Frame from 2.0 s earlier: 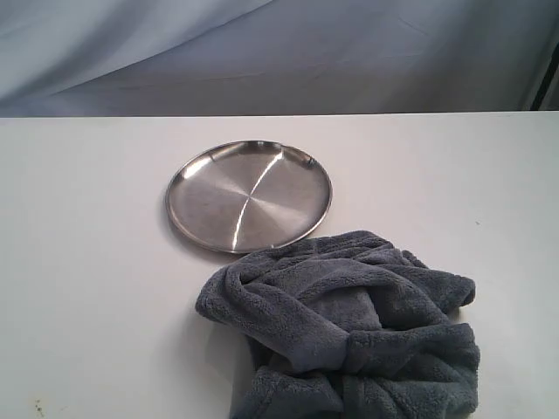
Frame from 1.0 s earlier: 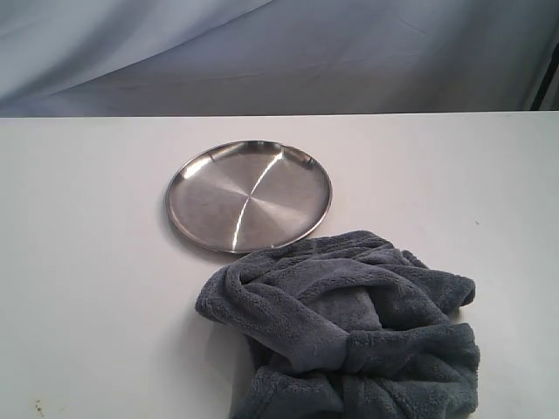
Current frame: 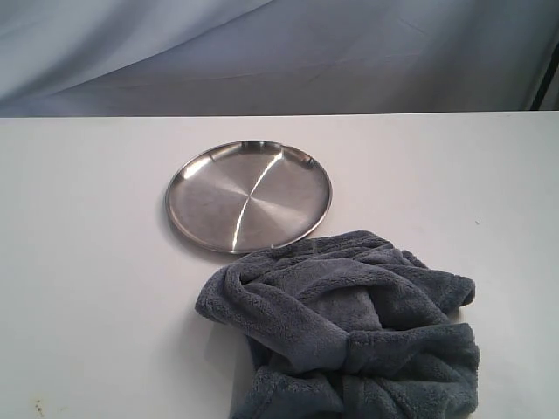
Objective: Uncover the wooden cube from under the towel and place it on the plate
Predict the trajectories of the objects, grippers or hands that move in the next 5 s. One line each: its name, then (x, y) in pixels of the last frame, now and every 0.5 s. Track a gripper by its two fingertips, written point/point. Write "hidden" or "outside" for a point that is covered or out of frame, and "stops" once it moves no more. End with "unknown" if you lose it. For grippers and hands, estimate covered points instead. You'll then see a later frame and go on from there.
robot's left gripper: outside (54, 272)/(54, 272) outside (417, 369)/(418, 369) (379, 240)/(380, 240) (267, 221)/(267, 221) (277, 363)/(277, 363) (421, 351)/(422, 351) (327, 225)/(327, 225) (260, 320)/(260, 320) (225, 382)/(239, 389)

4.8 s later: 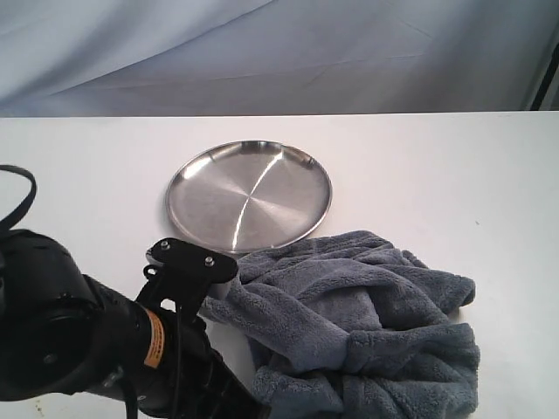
robot's left gripper: (218, 395)/(220, 396) (220, 360)/(270, 385) (221, 358)/(272, 384) (219, 379)/(269, 406) (230, 382)/(281, 403) (257, 392)/(257, 392) (307, 341)/(307, 341) (278, 352)/(312, 368) (223, 407)/outside (226, 401)/outside outside

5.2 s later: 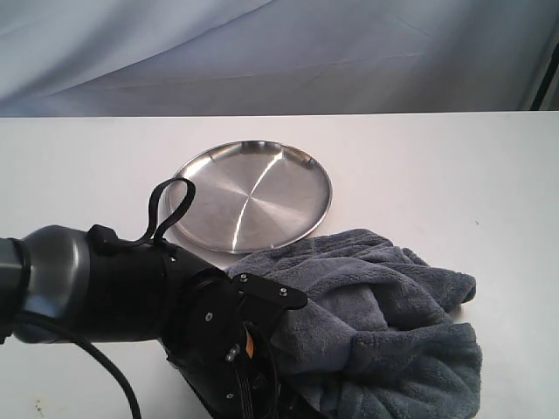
grey-blue towel: (355, 328) (360, 328) (369, 309) (373, 303) (372, 312) stops
robot's left gripper: outside (300, 381)/(302, 382) (372, 257)/(374, 258) (354, 229)/(359, 232) (321, 230)/(374, 276) (313, 194)/(386, 251) (274, 236)/(309, 327) (289, 263)/(308, 354) (289, 273)/(305, 353) (295, 303)/(299, 319) (296, 304)/(298, 318)

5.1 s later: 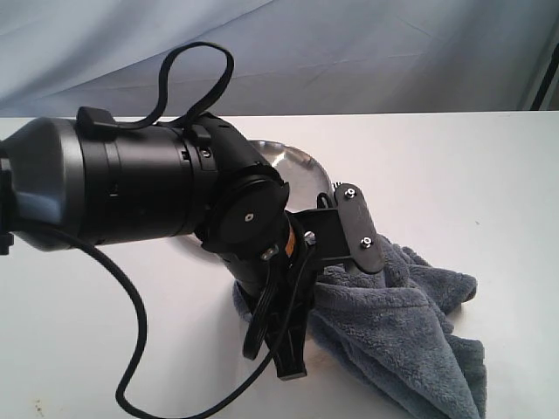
grey-blue towel: (374, 314) (382, 288) (398, 234) (427, 209) (471, 199) (477, 265) (471, 274) (469, 271) (467, 268) stops
wooden cube: (320, 319) (318, 313) (320, 302) stops
robot's left gripper: (295, 303)/(298, 317) (302, 264)/(305, 277) (350, 164)/(354, 177) (416, 133)/(423, 146) (497, 122)/(508, 131) (542, 257)/(551, 267) (480, 266)/(515, 305) (467, 256)/(519, 309) (465, 242)/(508, 273) (395, 177)/(395, 178) (377, 169)/(377, 169)

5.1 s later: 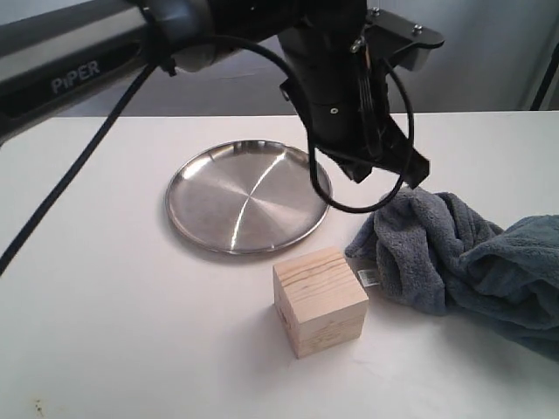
robot's left gripper: (363, 180)/(363, 180) (274, 253)/(296, 278) (294, 219)/(341, 290) (300, 247)/(339, 319) (304, 245)/(343, 317) (297, 245)/(354, 306) (298, 275)/(355, 335) (292, 294)/(347, 354) (288, 307)/(341, 368) stops

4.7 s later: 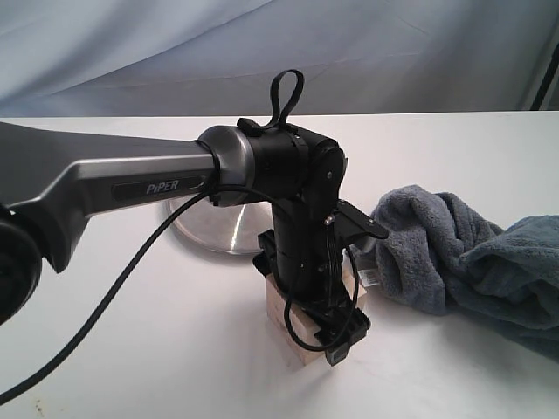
wooden cube: (315, 307) (315, 307) (315, 307) (307, 304) (298, 269) (271, 227) (234, 192) (240, 172) (246, 175) (249, 183) (249, 183)
robot's left gripper: (288, 307)/(340, 368) (287, 310)/(330, 363) (287, 310)/(330, 363) (279, 304)/(323, 353) (271, 276)/(317, 323) (258, 233)/(315, 265) (204, 209)/(261, 226) (204, 194)/(257, 208) (232, 183)/(280, 197) (229, 192)/(275, 207) (229, 192)/(274, 207)

